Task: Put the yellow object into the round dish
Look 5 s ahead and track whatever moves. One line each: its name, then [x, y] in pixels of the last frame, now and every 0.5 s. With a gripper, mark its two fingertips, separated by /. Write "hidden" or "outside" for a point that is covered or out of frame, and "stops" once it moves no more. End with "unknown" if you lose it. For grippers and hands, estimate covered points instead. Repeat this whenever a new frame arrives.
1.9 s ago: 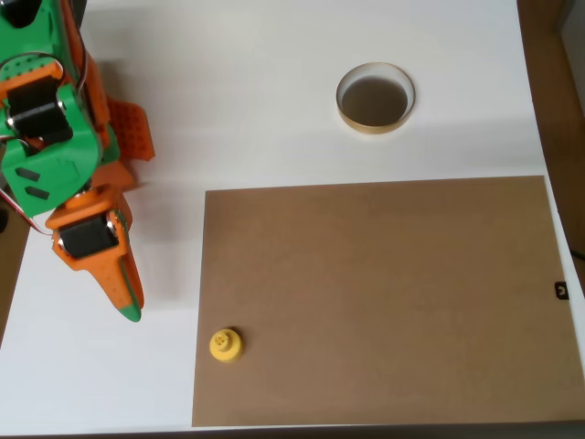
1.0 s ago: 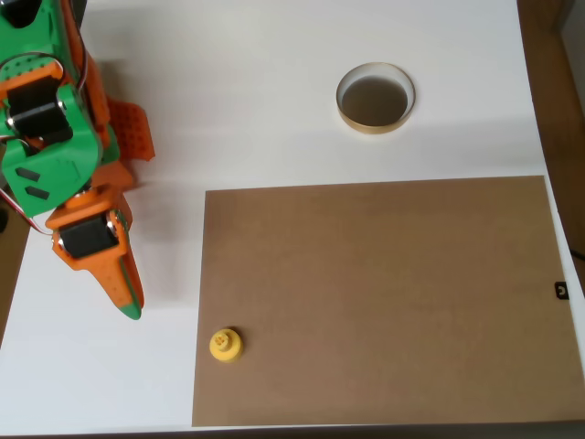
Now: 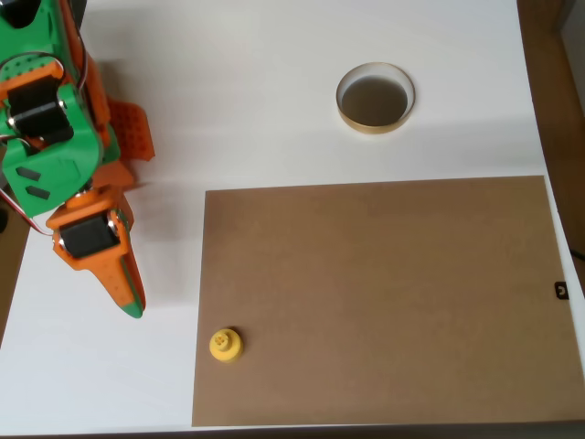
gripper: [141, 314]/[141, 314] [141, 314]/[141, 314] [141, 315]/[141, 315] [141, 315]/[141, 315] [146, 311]/[146, 311] [168, 296]/[173, 306] [178, 283]/[190, 295] [189, 298]/[213, 326] [200, 315]/[236, 363] [211, 325]/[251, 374] [212, 315]/[250, 362]

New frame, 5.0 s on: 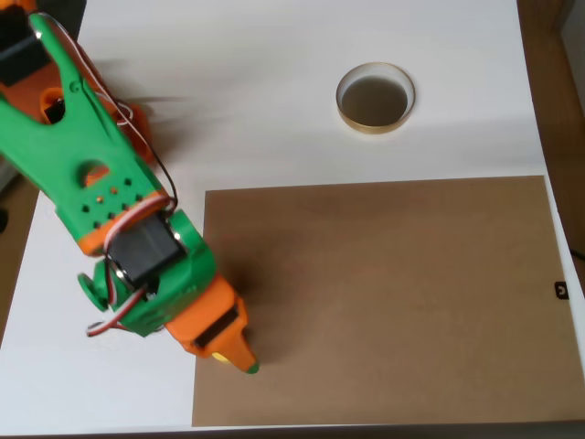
small yellow knob-shaped piece: [226, 345] hidden hidden hidden hidden hidden hidden [292, 182] [303, 132] [320, 97] [345, 84]
gripper: [212, 315]/[250, 362] [211, 320]/[244, 362] [209, 328]/[229, 355] [211, 335]/[227, 356] [213, 333]/[224, 348] [216, 325]/[228, 340] [248, 266]/[265, 274] [285, 179]/[305, 179] [287, 123]/[306, 118] [314, 105]/[331, 99] [336, 93]/[352, 86]

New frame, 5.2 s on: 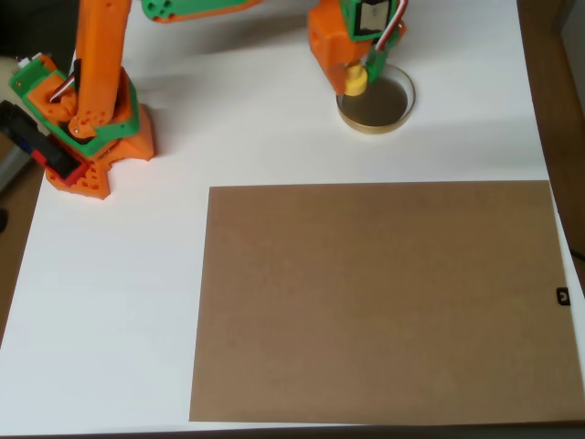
small yellow knob-shaped piece: [355, 80] [372, 84] [375, 83] [364, 93] stops
gripper: [346, 93]/[361, 86] [364, 94]/[379, 87] [364, 94]/[379, 87] [358, 99]/[387, 88] [343, 100]/[380, 85] [323, 87]/[364, 63] [295, 162]/[350, 144] [225, 263]/[270, 277] [178, 299]/[203, 324] [167, 296]/[185, 321] [149, 298]/[158, 319]

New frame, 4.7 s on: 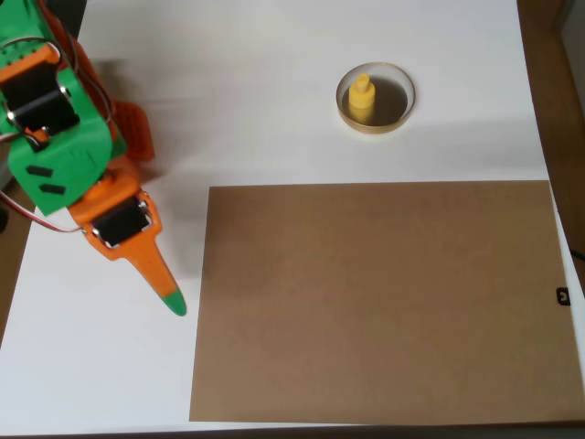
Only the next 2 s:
gripper: [165, 294]/[180, 315] [149, 297]/[158, 319] [146, 295]/[153, 320] [145, 294]/[149, 309] [140, 295]/[141, 304]

